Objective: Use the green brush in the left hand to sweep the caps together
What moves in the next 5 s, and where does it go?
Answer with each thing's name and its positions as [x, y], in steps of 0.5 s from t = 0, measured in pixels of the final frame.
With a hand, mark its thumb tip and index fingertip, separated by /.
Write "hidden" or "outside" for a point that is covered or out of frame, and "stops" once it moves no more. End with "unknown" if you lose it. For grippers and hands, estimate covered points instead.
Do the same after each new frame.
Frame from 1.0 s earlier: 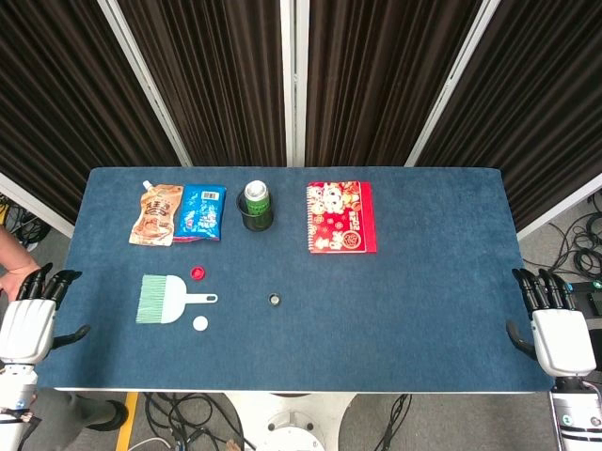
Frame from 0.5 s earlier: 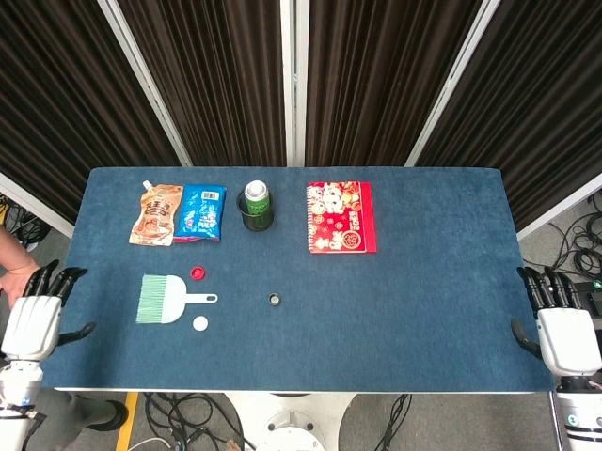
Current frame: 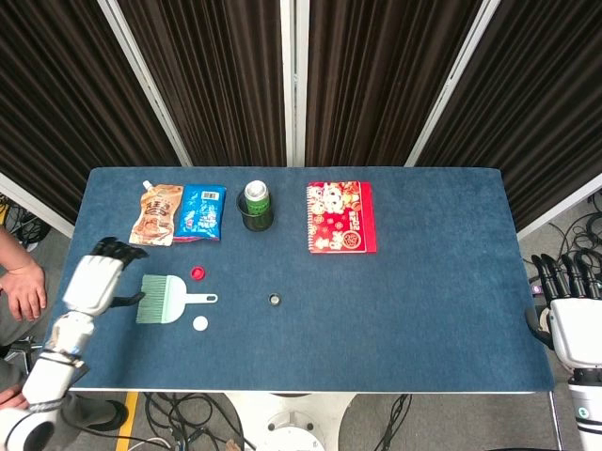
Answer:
green brush: [172, 299] [172, 299] [172, 299] [172, 299] [172, 299] [174, 298] [174, 287] [176, 264] [212, 272] [249, 282] [246, 277]
left robot hand: [144, 294]/[148, 255] [192, 302]/[199, 269] [194, 313]/[205, 277] [192, 314]/[204, 280] [192, 312]/[203, 281] [193, 307]/[204, 281] [190, 294]/[197, 271] [190, 264]/[196, 245] [222, 276]/[232, 256] [263, 287]/[273, 269] [258, 281]/[268, 261]
right robot hand: [528, 309]/[533, 256] [536, 307]/[545, 256] [539, 311]/[549, 259] [541, 313]/[552, 262] [543, 316]/[555, 264] [543, 317]/[556, 265] [543, 318]/[556, 265] [545, 319]/[557, 265] [546, 323]/[559, 269] [549, 326]/[566, 272] [549, 324]/[563, 270]

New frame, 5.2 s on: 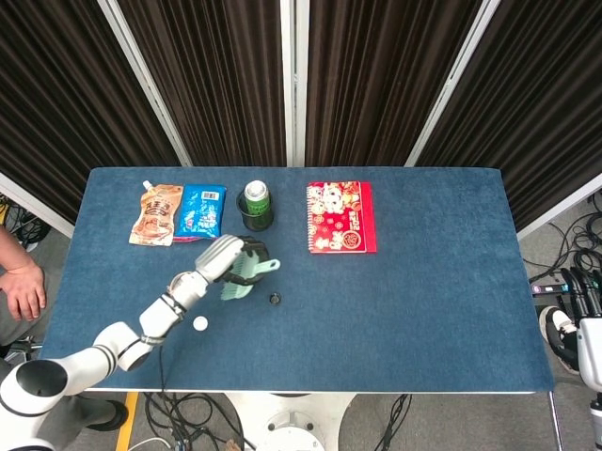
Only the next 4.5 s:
green brush: [245, 275] [253, 285] [265, 284] [210, 285] [197, 304] [224, 304] [255, 295] [269, 287] [238, 285] [193, 286]
white bottle cap: [200, 323] [200, 323] hidden [200, 323] hidden hidden hidden hidden hidden [267, 302]
left robot hand: [256, 279]/[266, 258] [266, 289]/[275, 269] [278, 287]/[285, 267] [221, 284]/[223, 262] [207, 303]/[207, 278] [235, 303]/[235, 279] [267, 295]/[269, 271] [281, 288]/[284, 265] [251, 289]/[259, 257] [206, 294]/[221, 249]
right robot hand: [548, 323]/[563, 269] [545, 326]/[557, 273] [516, 334]/[515, 279] [492, 326]/[481, 274] [488, 322]/[477, 270] [495, 322]/[485, 270] [503, 323]/[496, 271] [509, 324]/[504, 271] stops

